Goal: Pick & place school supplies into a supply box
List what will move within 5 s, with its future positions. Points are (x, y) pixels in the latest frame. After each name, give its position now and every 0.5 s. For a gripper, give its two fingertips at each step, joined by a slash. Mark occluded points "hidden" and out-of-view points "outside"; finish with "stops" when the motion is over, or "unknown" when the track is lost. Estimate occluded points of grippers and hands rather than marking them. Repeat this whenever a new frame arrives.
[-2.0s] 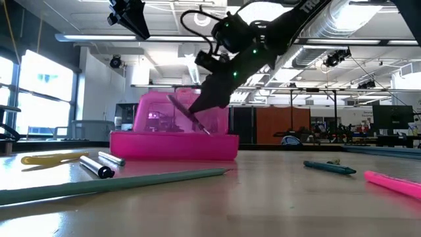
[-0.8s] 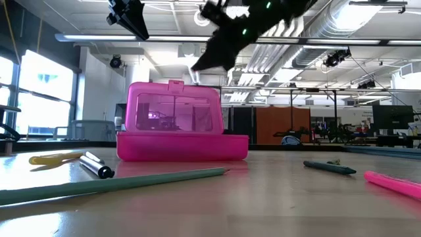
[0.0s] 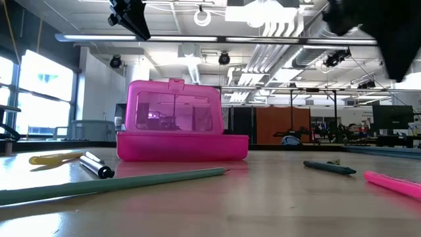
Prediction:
orange pencil: hidden hidden hidden hidden hidden hidden (307, 113) (246, 100) (198, 108) (187, 119) (191, 130)
robot's left gripper: (147, 40)/(149, 38) (149, 53)/(151, 52) (153, 52)/(156, 50) (159, 48)/(161, 46) stops
robot's right gripper: (400, 77)/(404, 78) outside outside outside outside outside (394, 145)/(394, 145) (248, 101)/(248, 101) (213, 128)/(213, 128) (210, 133)/(210, 133) (216, 143)/(216, 143)

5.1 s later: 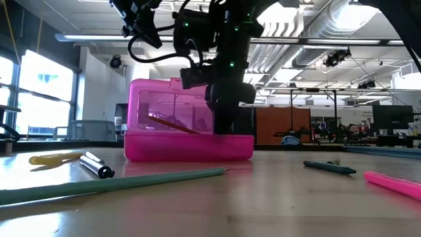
olive green crayon: (334, 163) (334, 163) (334, 163) (334, 163) (334, 163) (336, 163) (285, 127) (216, 107) hidden hidden hidden
dark teal crayon: (330, 167) (330, 167) (330, 167) (330, 167) (330, 167) (329, 167) (309, 168) (276, 170) (254, 171) (248, 171) (262, 170)
robot's right gripper: (216, 143)/(216, 143) (222, 140)/(221, 137) (283, 101)/(276, 101) (300, 122)/(289, 120) (331, 157)/(316, 153) (340, 169)/(327, 166) (294, 136)/(292, 135) (202, 104)/(202, 104) (196, 137)/(196, 137) (193, 132)/(193, 130) (236, 100)/(237, 102)

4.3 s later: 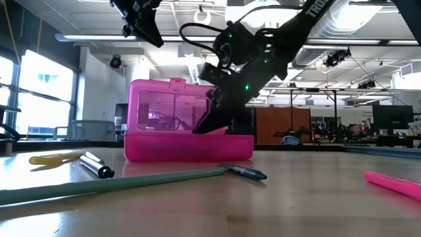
dark teal crayon: (242, 171) (257, 171) (271, 170) (284, 169) (296, 169) (308, 169) (316, 168) stops
dark blue crayon: hidden hidden hidden hidden hidden hidden hidden hidden (324, 114) (246, 123) (230, 131)
robot's left gripper: (160, 47)/(163, 45) (161, 46)/(163, 44) (164, 44)/(166, 41) (166, 42)/(169, 39) (169, 40)/(171, 36) (168, 40)/(171, 37) (168, 40)/(170, 37) (168, 40)/(171, 37) (175, 44)/(177, 41) (170, 53)/(172, 50) (170, 53)/(172, 50)
robot's right gripper: (193, 135)/(193, 133) (203, 105)/(202, 105) (387, 106)/(384, 109) outside outside outside outside outside (300, 114)/(301, 114) (224, 115)/(224, 115) (224, 130)/(225, 131)

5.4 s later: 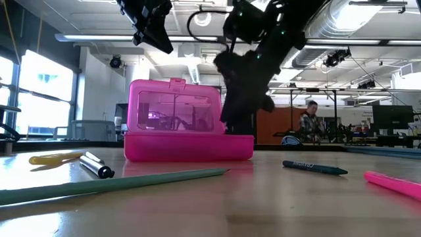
dark teal crayon: (315, 168) (315, 168) (322, 167) (310, 155) (253, 109) hidden hidden hidden hidden hidden hidden
robot's right gripper: (221, 122)/(226, 125) (277, 112)/(283, 117) (307, 170)/(314, 171) (310, 169)/(310, 169) (228, 103)/(228, 103) (224, 135)/(224, 135) (219, 135)/(220, 135) (254, 111)/(257, 114) outside outside outside

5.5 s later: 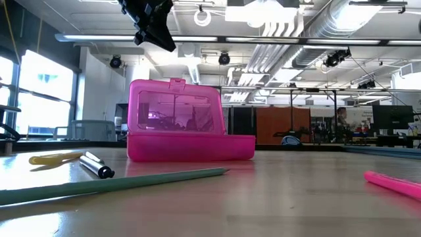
pink highlighter pen: (399, 186) (399, 186) (399, 186) (399, 186) (399, 186) (399, 186) (399, 186) (399, 186) (397, 189) (395, 192) (349, 194)
robot's right gripper: outside outside (238, 116)/(238, 116) (221, 133)/(222, 133) (219, 132)/(222, 133) (246, 72)/(237, 79) (348, 116)/(331, 119) (418, 169)/(407, 169) (385, 196)/(368, 192) (373, 215)/(357, 210) (352, 197)/(343, 194)

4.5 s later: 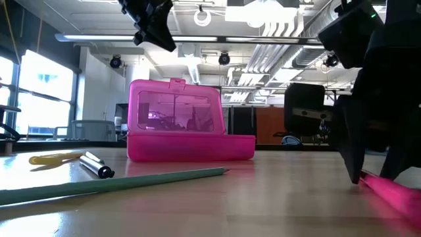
pink highlighter pen: (395, 192) (349, 194) (243, 157) (185, 101) (179, 130) hidden hidden hidden hidden hidden hidden
green pencil: (109, 185) (109, 185) (109, 185) (109, 185) (109, 185) (109, 185) (125, 187) (165, 192) (205, 197) (210, 197) (207, 196)
robot's right gripper: (373, 215)/(357, 210) (352, 197)/(343, 194) (284, 158)/(282, 157) (199, 103)/(199, 103) (193, 142)/(193, 141) (177, 120)/(177, 118) (167, 122)/(158, 122) (165, 193)/(155, 188) (155, 132)/(151, 131) (205, 95)/(200, 99) (270, 191)/(258, 179)

